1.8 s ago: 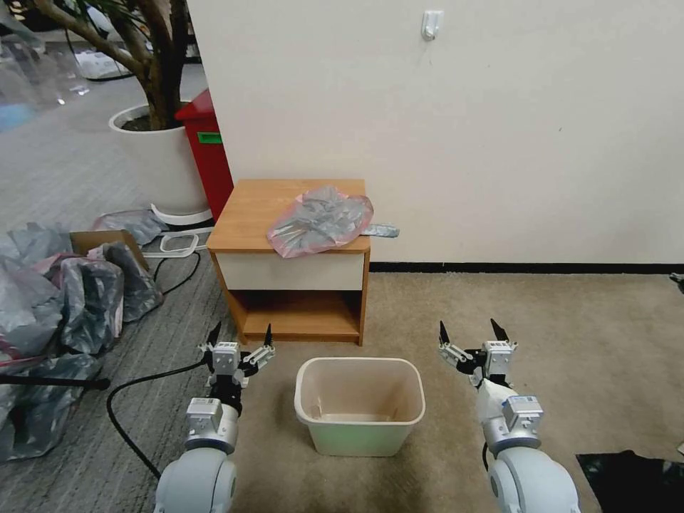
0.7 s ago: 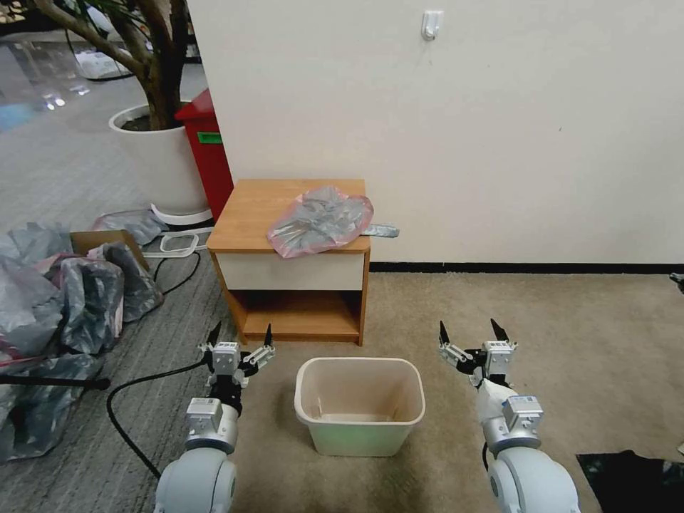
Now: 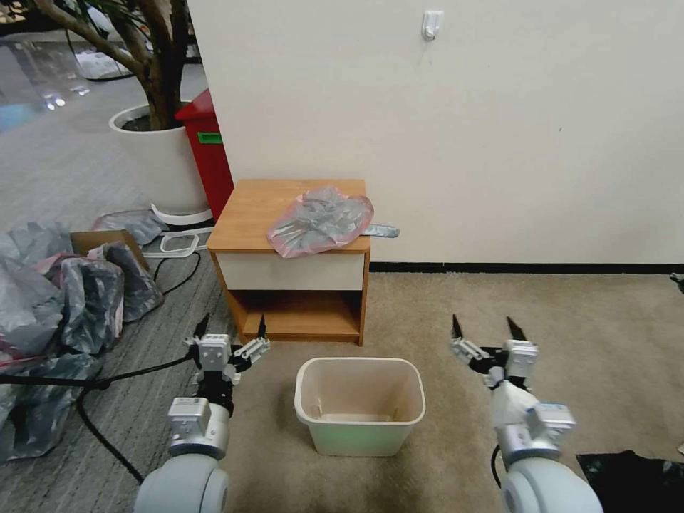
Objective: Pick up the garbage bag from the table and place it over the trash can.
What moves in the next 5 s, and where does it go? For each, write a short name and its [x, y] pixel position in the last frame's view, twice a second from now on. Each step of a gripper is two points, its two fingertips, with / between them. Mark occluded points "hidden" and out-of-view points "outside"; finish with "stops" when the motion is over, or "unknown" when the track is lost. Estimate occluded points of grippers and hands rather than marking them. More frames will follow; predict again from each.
gray garbage bag with pink rim: [323, 221] [323, 221] [323, 221] [323, 221] [323, 221] [323, 222] [322, 259] [319, 319] [316, 380] [314, 394] [317, 391]
robot's left gripper: [208, 313]/[263, 313] [178, 313]/[243, 310] [168, 331]/[231, 328] [166, 337]/[229, 332] [168, 340]/[231, 337] [175, 340]/[237, 338] [174, 335]/[237, 333] [176, 326]/[239, 324] [179, 322]/[242, 320] [181, 320]/[244, 319] [190, 318]/[252, 318]
robot's right gripper: [512, 319]/[458, 315] [524, 320]/[470, 308] [472, 294]/[441, 274] [413, 260]/[401, 233] [392, 249]/[387, 220] [388, 232]/[387, 220] [395, 226]/[395, 226] [379, 284]/[379, 284] [385, 354]/[385, 354] [402, 373]/[395, 362] [440, 369]/[417, 339]

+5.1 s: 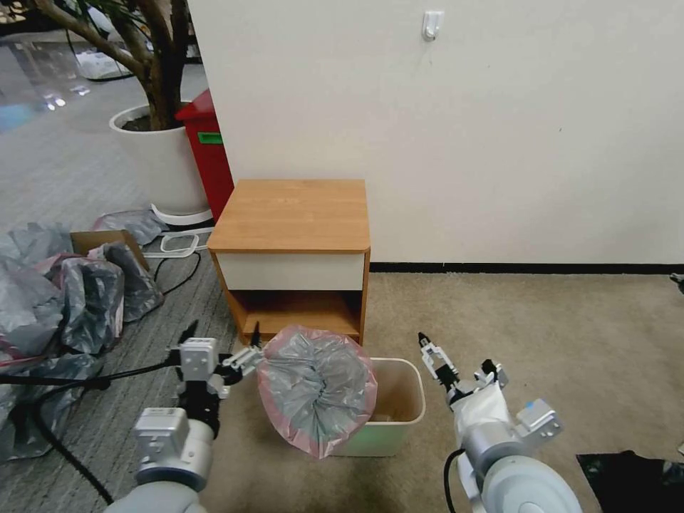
gray garbage bag with pink rim: [317, 390] [317, 390] [318, 390] [321, 388] [329, 387] [332, 387] [332, 376] [338, 361] [345, 351] stops
pale green trash can: [359, 405] [359, 405] [359, 405] [359, 405] [359, 405] [359, 405] [359, 393] [368, 378] [378, 369] [384, 367] [376, 364]
robot's left gripper: [197, 321]/[257, 321] [238, 344]/[285, 349] [261, 360]/[302, 366] [277, 367]/[306, 371] [292, 373]/[318, 377] [298, 384]/[316, 386] [304, 378]/[308, 378] [309, 337]/[313, 338] [320, 329]/[323, 330] [323, 330]/[327, 330] [316, 338]/[320, 338]
robot's right gripper: [444, 369]/[420, 336] [464, 369]/[438, 335] [461, 372]/[434, 338] [462, 376]/[435, 342] [459, 378]/[430, 345] [461, 378]/[432, 346] [462, 371]/[431, 341] [418, 359]/[377, 359] [395, 346]/[358, 343] [390, 341]/[369, 339] [386, 333]/[386, 333]

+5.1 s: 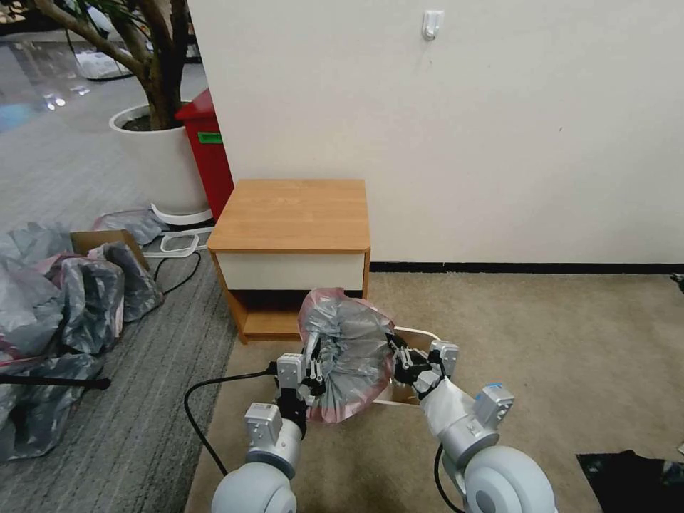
gray garbage bag with pink rim: [346, 353] [354, 347] [363, 342] [367, 340] [365, 343] [363, 343] [361, 339] [363, 338] [361, 332] [355, 333] [355, 342]
pale green trash can: [374, 363] [370, 358] [365, 353] [361, 347] [360, 342] [362, 341] [360, 338] [363, 337] [360, 331] [352, 332] [353, 341]
robot's left gripper: [316, 340]/[320, 340] [313, 342]/[317, 342] [316, 339]/[319, 339] [301, 328]/[305, 328] [297, 324]/[300, 323] [300, 320]/[303, 319] [300, 317]/[302, 315] [302, 315]/[305, 313] [302, 314]/[304, 313] [288, 320]/[291, 319] [293, 323]/[296, 323]
robot's right gripper: [387, 331]/[387, 331] [401, 296]/[401, 296] [430, 296]/[430, 296] [446, 313]/[446, 313] [445, 336]/[445, 336] [434, 358]/[434, 358] [435, 356]/[435, 355] [432, 346]/[432, 346] [436, 345]/[436, 345] [476, 338]/[452, 335] [408, 299]/[380, 322]

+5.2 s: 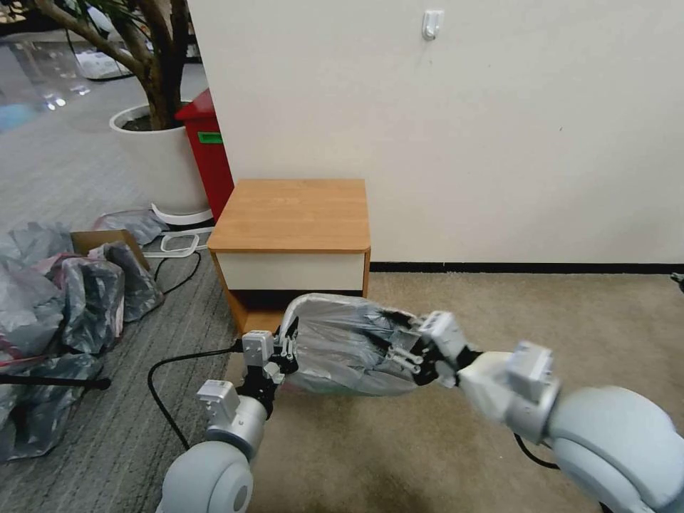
gray garbage bag with pink rim: [355, 345] [372, 348] [399, 362] [414, 370] [424, 376] [429, 381] [420, 380] [387, 380] [354, 380] [352, 402] [345, 411]
pale green trash can: [354, 344] [372, 347] [398, 361] [413, 369] [422, 374] [427, 379] [418, 378] [385, 380] [353, 382] [351, 406] [344, 416]
robot's left gripper: [294, 317]/[297, 317] [311, 313]/[315, 313] [334, 317]/[338, 318] [355, 327]/[359, 328] [361, 328]/[365, 330] [370, 331]/[374, 333] [350, 326]/[354, 327] [326, 337]/[330, 337] [291, 363]/[295, 362] [292, 388]/[295, 387] [282, 392]/[292, 391]
robot's right gripper: [383, 315]/[367, 334] [384, 349]/[384, 349] [376, 352]/[376, 353] [387, 357]/[387, 357] [390, 360]/[390, 360] [394, 362]/[394, 362] [396, 363]/[396, 364] [385, 362]/[385, 362] [409, 324]/[396, 330] [470, 331]/[424, 338] [488, 334]/[434, 341]

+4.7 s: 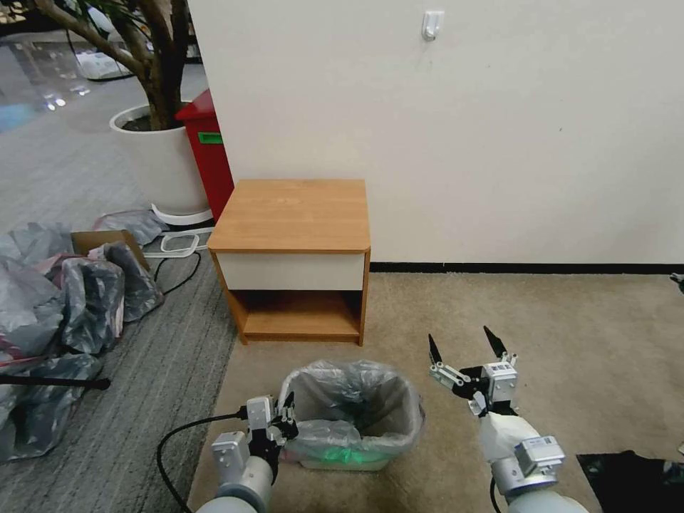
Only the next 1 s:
robot's left gripper: [289, 393]/[293, 392] [274, 393]/[293, 391] [242, 376]/[291, 370]
robot's right gripper: [485, 329]/[431, 337] [491, 335]/[436, 342] [502, 351]/[446, 355]

